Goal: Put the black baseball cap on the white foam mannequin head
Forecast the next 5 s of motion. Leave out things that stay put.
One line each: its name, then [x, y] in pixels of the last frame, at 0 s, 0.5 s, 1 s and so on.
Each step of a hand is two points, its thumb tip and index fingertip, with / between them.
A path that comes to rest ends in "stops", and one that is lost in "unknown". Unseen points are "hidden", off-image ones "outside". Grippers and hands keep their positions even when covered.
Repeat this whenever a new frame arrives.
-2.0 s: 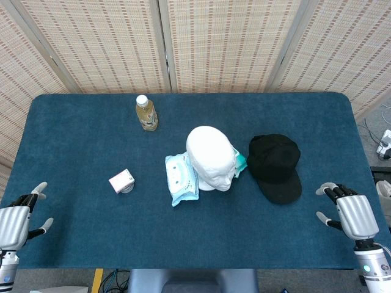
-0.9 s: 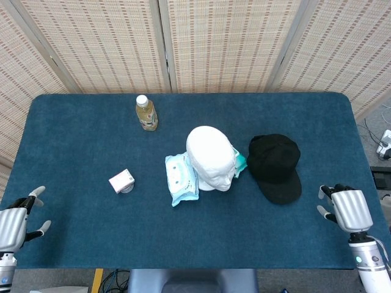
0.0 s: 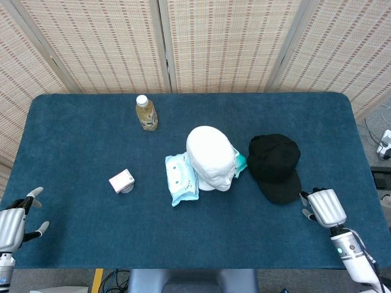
black baseball cap: [275, 167] [275, 167] [275, 167] [274, 163] [272, 155] [272, 146] [274, 141] [275, 138] [275, 137] [267, 132] [253, 117]
right robot hand: [302, 210]/[305, 204] [297, 207]/[299, 201] [291, 205]/[293, 200] [288, 200]/[290, 194] [286, 190]/[287, 181] [287, 179]/[286, 167] [290, 171]/[289, 161] [294, 165]/[293, 157] [296, 154]/[295, 147] [293, 142]/[290, 132] [280, 125]/[274, 113]

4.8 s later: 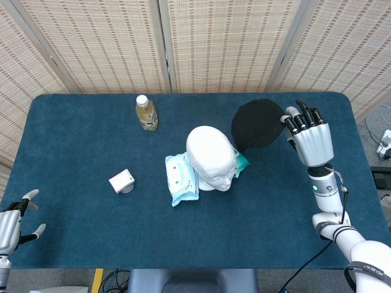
black baseball cap: [260, 123] [243, 108] [233, 96] [222, 96] [205, 108] [191, 123] [195, 137] [210, 144] [215, 152] [218, 157] [220, 159]
left robot hand: [45, 225]/[38, 190] [45, 225]/[38, 191] [45, 225]/[37, 190] [46, 226]/[40, 192] [46, 226]/[39, 191] [46, 227]/[39, 192] [49, 229]/[44, 194] [52, 230]/[47, 196] stops
right robot hand: [287, 131]/[282, 120] [270, 116]/[263, 103] [258, 100]/[252, 88] [244, 96]/[238, 84] [225, 108]/[219, 96] [214, 125]/[206, 113] [226, 144]/[217, 131] [245, 157]/[236, 144] [249, 170]/[242, 158] [253, 178]/[246, 167] [256, 183]/[250, 172]

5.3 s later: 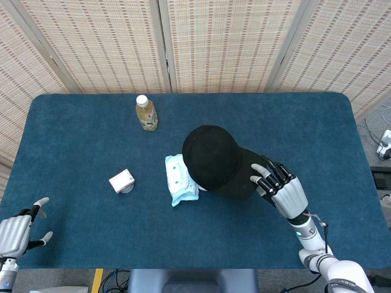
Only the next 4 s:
left robot hand: [52, 233]/[48, 198] [51, 233]/[48, 199] [51, 233]/[48, 200] [51, 233]/[48, 200] [51, 233]/[48, 200] [51, 232]/[47, 199] [50, 229]/[45, 196] [47, 226]/[43, 194] [47, 225]/[42, 194]
right robot hand: [257, 188]/[251, 178] [258, 192]/[252, 182] [262, 191]/[256, 181] [257, 189]/[254, 175] [261, 189]/[258, 167] [284, 189]/[282, 162] [320, 200]/[319, 166] [326, 210]/[328, 176] [330, 210]/[334, 175]

